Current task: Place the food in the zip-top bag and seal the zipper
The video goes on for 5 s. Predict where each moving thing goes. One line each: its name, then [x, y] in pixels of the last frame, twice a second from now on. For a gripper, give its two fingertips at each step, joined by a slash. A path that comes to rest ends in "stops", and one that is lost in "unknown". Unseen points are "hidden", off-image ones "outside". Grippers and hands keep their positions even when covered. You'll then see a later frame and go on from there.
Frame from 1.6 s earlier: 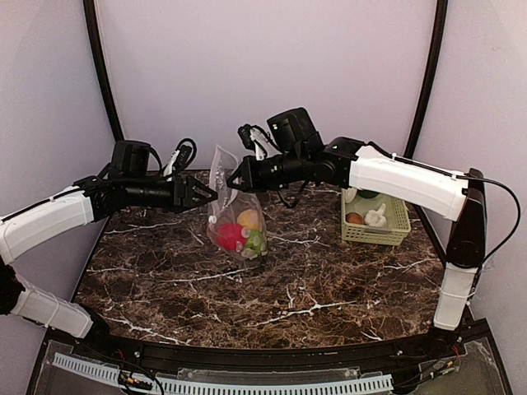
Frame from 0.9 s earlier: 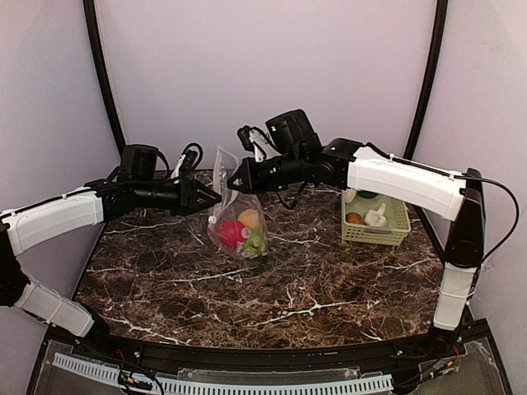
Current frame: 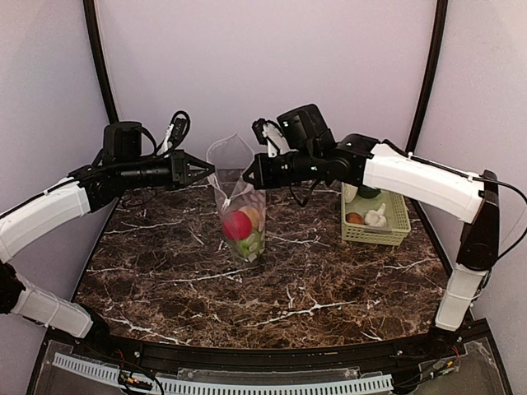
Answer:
clear zip-top bag: [238, 198] [236, 201] [232, 203] [226, 205] [226, 205] [226, 205] [226, 205] [233, 201] [231, 196] [233, 202] [234, 204]
white radish with green leaves: [353, 182] [353, 182] [353, 182] [353, 182] [353, 182] [353, 181] [355, 179] [365, 159] [348, 132] [275, 118] [243, 127]
red apple: [236, 225] [234, 225] [229, 227] [222, 230] [222, 230] [222, 230] [223, 230] [228, 224] stops
green apple: [249, 243] [250, 242] [246, 243] [240, 244] [240, 244] [240, 244] [240, 244] [237, 247] stops
yellow-orange fruit: [249, 218] [248, 219] [242, 221] [233, 224] [233, 224] [233, 224] [233, 224] [234, 221] hidden hidden hidden
left gripper: [215, 167]/[215, 170] [214, 172]/[214, 174] [212, 175]/[212, 178] [208, 176]/[208, 179] [208, 176]/[208, 179] [207, 176]/[207, 179] [209, 175]/[209, 178] [220, 162]/[220, 165] [225, 157]/[225, 160] [226, 167]/[226, 171] [227, 168]/[227, 171]
right gripper: [243, 178]/[243, 174] [280, 159]/[288, 167] [322, 161]/[333, 169] [352, 186]/[362, 182] [352, 182]/[364, 180] [347, 179]/[360, 181] [348, 179]/[361, 180] [358, 159]/[368, 158] [339, 133]/[347, 139] [265, 122]/[274, 130] [232, 131]/[241, 138]

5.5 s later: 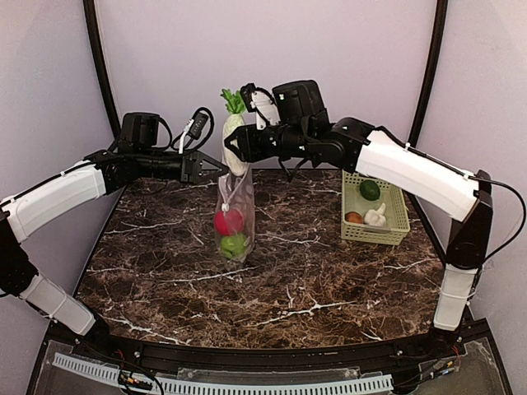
white radish with green leaves: [236, 137] [238, 178] [241, 205] [238, 215] [236, 218] stops
red apple: [228, 221] [229, 221] [224, 223] [222, 226] [219, 228] stops
right gripper: [224, 142]/[233, 148] [223, 147]/[234, 158] [223, 150]/[236, 163] [258, 136]/[273, 154] [309, 154]/[320, 168] [344, 181]/[358, 183] [360, 193]/[377, 191] [361, 191]/[378, 191] [359, 190]/[377, 191] [360, 191]/[377, 192] [361, 187]/[374, 185]

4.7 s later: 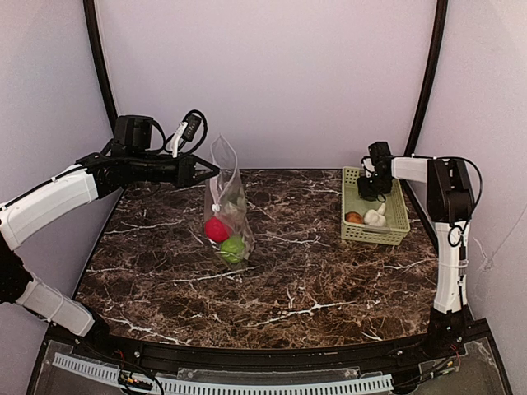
dark green avocado: [369, 190] [369, 181] [312, 160] [242, 145] [220, 149] [224, 153] [225, 172] [217, 204] stops
right gripper: [360, 192]/[377, 192] [361, 184]/[372, 180] [303, 165]/[313, 165] [233, 153]/[243, 155] [211, 156]/[223, 159] [215, 159]/[227, 163] [219, 165]/[231, 171] [218, 166]/[233, 179] [233, 164]/[249, 179] [308, 158]/[319, 172] [351, 191]/[365, 196]

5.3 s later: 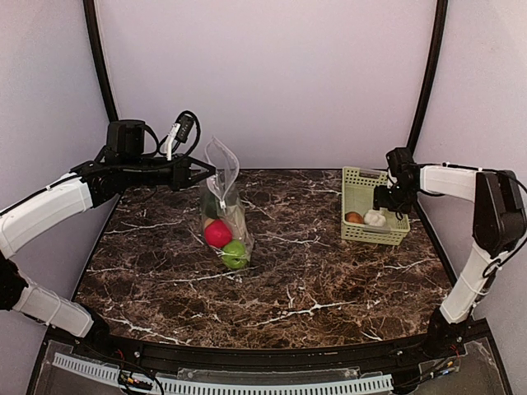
clear zip-top bag: [226, 207] [226, 207] [226, 207] [225, 207] [225, 207] [227, 210] [228, 212] [229, 215] [229, 220] stops
white radish with green leaves: [236, 222] [236, 222] [236, 222] [236, 222] [236, 223] [238, 227] [239, 229] [239, 232] [237, 236] stops
dark green avocado: [215, 207] [215, 207] [215, 207] [215, 207] [215, 209] [216, 213] [218, 216] [218, 218] [216, 222] hidden hidden
white garlic bulb: [375, 217] [375, 217] [375, 217] [380, 210] [353, 184] [300, 165] [252, 156] [232, 169] [229, 195] [224, 221] [224, 224]
red apple: [217, 234] [217, 234] [217, 234] [218, 234] [219, 236] [220, 240] [221, 243] [222, 245] [218, 249] stops
green apple: [235, 254] [235, 254] [235, 254] [235, 255] [236, 256] [237, 260] [238, 264] [238, 267] [231, 273] stops
yellow-orange fruit: [214, 228] [214, 228] [214, 228] [214, 229] [215, 229] [216, 233] [217, 236] [217, 237] [214, 241] [211, 245] [211, 245]
right gripper: [375, 208]/[390, 208] [376, 207]/[387, 208] [378, 207]/[385, 207] [386, 200]/[391, 200] [361, 166]/[365, 170] [307, 142]/[310, 149] [257, 133]/[259, 140] [231, 147]/[235, 154] [222, 173]/[228, 179] [218, 175]/[229, 195] [230, 161]/[245, 179]

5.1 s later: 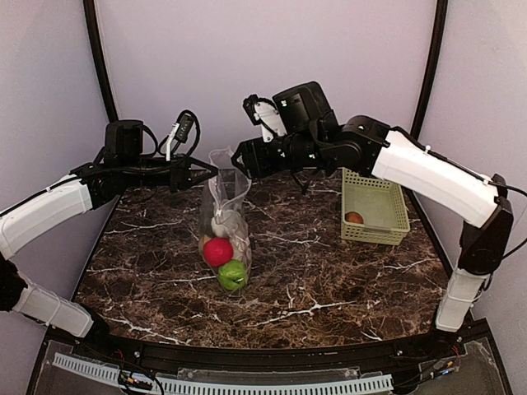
clear zip-top bag: [226, 221] [232, 201] [238, 180] [236, 201] [235, 205] stops
white radish with green leaves: [236, 237] [247, 220] [258, 204] [251, 228] stops
dark green avocado: hidden hidden [242, 176] [238, 206] [235, 209] stops
white garlic bulb: [224, 224] [240, 219] [255, 213] [249, 236] stops
brown potato: [354, 220] [354, 220] [354, 220] [354, 220] [354, 220] [354, 220] [354, 220] [355, 220] [356, 219] [361, 216] [357, 201]
red apple: [217, 252] [229, 230] [240, 209] [228, 231] [227, 235] stops
green apple: [232, 275] [242, 254] [252, 232] [236, 256] [237, 260] stops
left gripper: [218, 170]/[218, 173] [215, 163]/[215, 166] [212, 156]/[212, 159] [216, 166]/[216, 170] stops
right gripper: [231, 159]/[248, 176] [238, 153]/[247, 163] [244, 147]/[246, 151] [258, 163]/[260, 165] [290, 160]/[297, 170] [320, 165]/[331, 178] [350, 202]/[363, 202] [348, 217]/[366, 216] [348, 218]/[366, 218] [354, 214]/[370, 214] [349, 179]/[360, 184]

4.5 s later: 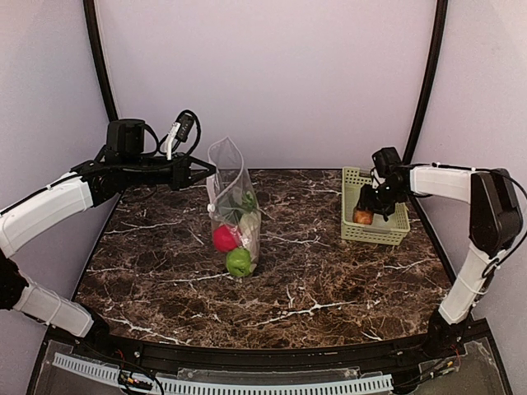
brown potato: [362, 216] [357, 200] [354, 188] [355, 195] [355, 196] [357, 197] [360, 198] [361, 199] [370, 178] [311, 141] [235, 128]
right gripper: [356, 212]/[371, 212] [348, 177]/[359, 183] [344, 159]/[350, 168] [358, 193]/[363, 187] [356, 187]/[365, 184] [352, 190]/[368, 192] [348, 194]/[371, 200] [351, 197]/[371, 202] [360, 175]/[375, 178] [301, 145]/[312, 147] [224, 135]/[235, 139]

